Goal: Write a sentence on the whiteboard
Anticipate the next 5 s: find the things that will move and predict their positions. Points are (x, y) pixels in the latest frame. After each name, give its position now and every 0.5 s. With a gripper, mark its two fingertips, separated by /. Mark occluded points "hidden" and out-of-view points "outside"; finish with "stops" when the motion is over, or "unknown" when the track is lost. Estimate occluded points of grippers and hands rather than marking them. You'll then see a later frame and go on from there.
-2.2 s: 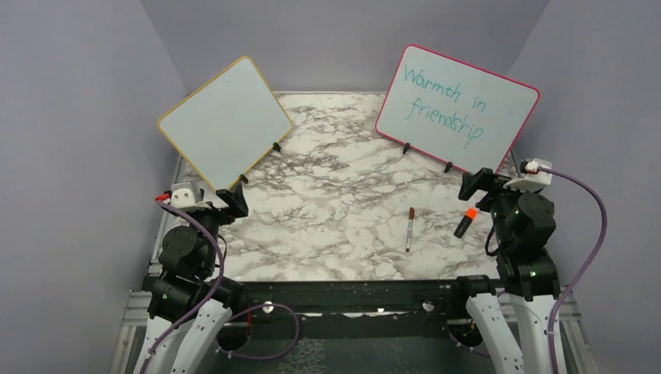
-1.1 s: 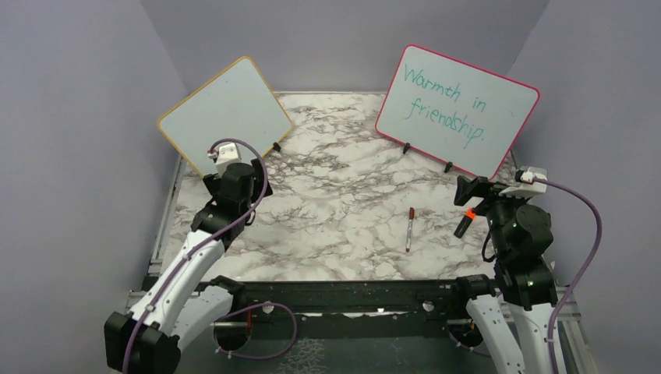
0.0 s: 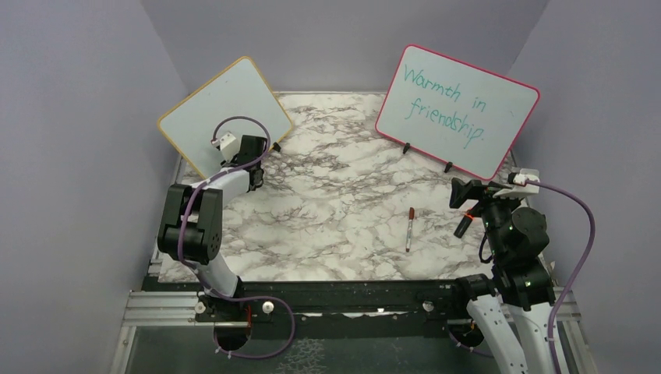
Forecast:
yellow-framed whiteboard: (227, 124) (227, 124) (251, 130) (287, 143) (322, 156) (333, 161) (337, 166) (340, 170) stops
robot's left gripper: (241, 178)/(249, 172) (244, 178)/(245, 176) (258, 187)/(260, 185) (291, 201)/(293, 200) (313, 215)/(315, 214) (322, 218)/(325, 217) (324, 223)/(326, 222) (326, 228)/(332, 227) (317, 219)/(343, 214) (312, 180)/(344, 189) (299, 163)/(331, 171)
robot's right gripper: (455, 178)/(489, 181) (455, 178)/(489, 181) (456, 178)/(491, 182) (457, 179)/(491, 182) (457, 179)/(492, 182) (456, 178)/(491, 182) (449, 177)/(482, 181) (428, 186)/(457, 190) (418, 203)/(439, 209) (406, 225)/(420, 228) (407, 232)/(415, 233)

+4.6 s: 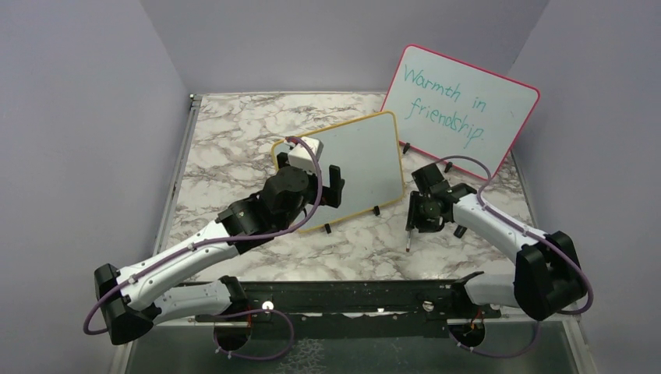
white marker pen: (409, 231) (410, 231) (409, 223) (393, 205) (362, 201) (353, 197) (349, 195) (344, 195) (342, 194) (344, 190) (346, 186)
dark red marker cap: hidden hidden hidden (388, 185) (349, 184) (340, 183) (335, 182) (326, 182) (321, 181) stops
robot's left gripper: (310, 170)/(342, 180) (301, 164)/(332, 173) (310, 170)/(340, 181) (318, 173)/(346, 180) (325, 177)/(347, 177) (331, 179)/(345, 176) (335, 180)/(339, 179) (331, 180)/(332, 180) (321, 175)/(321, 174) stops
robot's right gripper: (407, 228)/(418, 230) (408, 232)/(414, 233) (412, 227)/(414, 227) (390, 201)/(392, 200) (360, 201)/(361, 199) (348, 198)/(349, 197) (345, 197)/(346, 196) (341, 199)/(343, 195) (338, 198)/(352, 184) (343, 192)/(352, 181) (340, 191)/(345, 182)

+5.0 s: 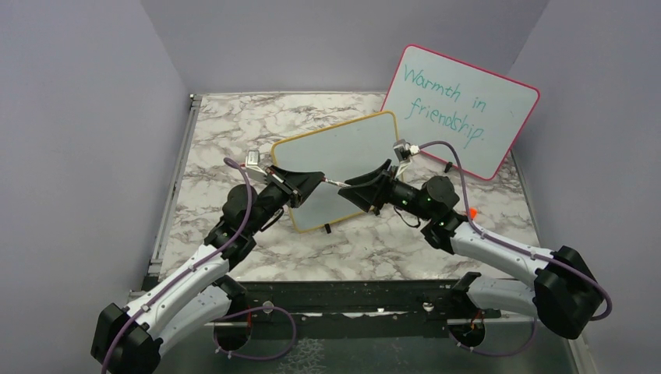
white marker pen: (346, 186) (347, 187) (348, 189) (348, 194) (353, 195) (369, 183) (383, 178) (396, 175) stops
dark red marker cap: (320, 179) (320, 179) (321, 180) (311, 175) (295, 174) (303, 203) hidden hidden hidden (337, 242) (338, 242)
robot's left gripper: (322, 173)/(322, 173) (322, 174)/(322, 173) (323, 174)/(323, 173) (313, 167)/(313, 166) (298, 170)/(299, 169) (307, 200)/(308, 199) (327, 228)/(329, 228) (336, 243)/(338, 243) (337, 247)/(338, 248) (336, 239)/(343, 243) (333, 210)/(353, 221)
robot's right gripper: (339, 191)/(344, 183) (339, 190)/(341, 186) (340, 189)/(341, 187) (347, 195)/(348, 193) (357, 198)/(358, 196) (372, 185)/(374, 184) (383, 182)/(386, 181) (398, 177)/(400, 176) (405, 175)/(408, 174) stops

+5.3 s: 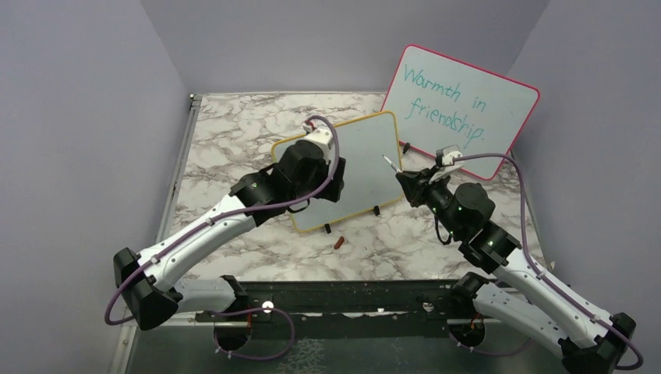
white marker pen: (399, 172) (388, 173) (382, 173) (376, 174) (365, 169) (353, 168) (339, 174) (326, 179) (316, 181) (314, 181) (310, 180)
robot's left gripper: (317, 175)/(342, 184) (271, 134)/(299, 138) (264, 136)/(282, 136) (281, 145)/(286, 146) (288, 157)/(288, 157) (292, 161)/(292, 161) stops
robot's right gripper: (399, 173)/(401, 172) (386, 174)/(389, 173) (380, 174)/(383, 172) (376, 175)/(379, 174) (368, 174)/(371, 172) (348, 169)/(351, 167) (331, 175)/(334, 172) (321, 176)/(324, 173) (315, 175)/(318, 173) stops

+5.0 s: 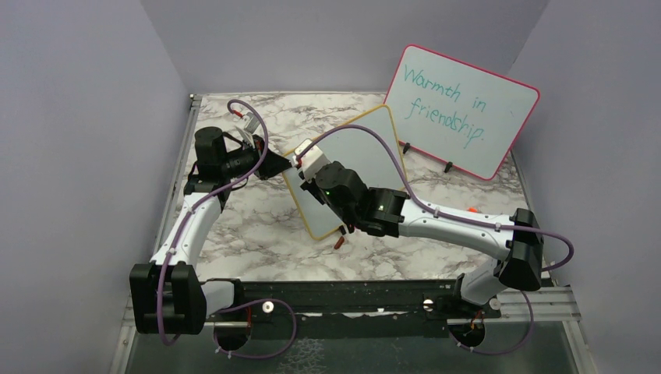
white marker pen: (310, 180) (310, 180) (308, 181) (304, 184) (302, 188) (304, 190) (307, 194) (312, 195) (314, 199) (311, 204) (308, 204)
robot's right gripper: (311, 174)/(314, 172) (310, 174)/(313, 172) (307, 177)/(309, 174) (304, 180)/(306, 177) (302, 185)/(304, 182) (304, 187)/(306, 184) (312, 189)/(314, 186) (319, 190)/(321, 188) (321, 196)/(323, 193) (316, 202)/(318, 199) (311, 200)/(313, 197)

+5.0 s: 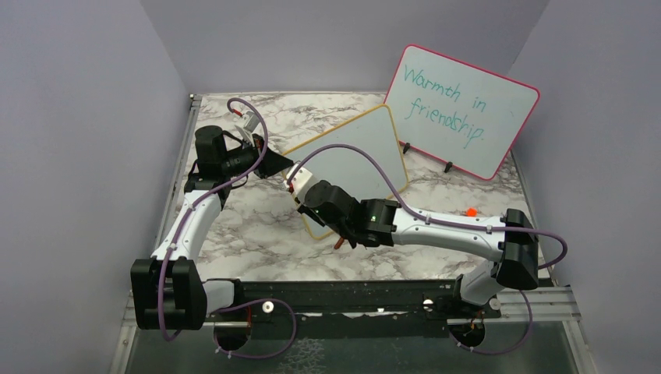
white marker pen: (308, 204) (317, 200) (321, 198) (318, 197) (317, 197) (319, 194) (325, 189) (326, 187) (323, 188) stops
robot's right gripper: (311, 200)/(313, 197) (319, 195)/(321, 192) (322, 190)/(325, 188) (320, 191)/(322, 189) (319, 191)/(321, 188) (323, 186)/(326, 184) (328, 183)/(331, 181) (325, 182)/(328, 180) (321, 182)/(324, 179) (323, 185)/(325, 183) (323, 190)/(326, 187)

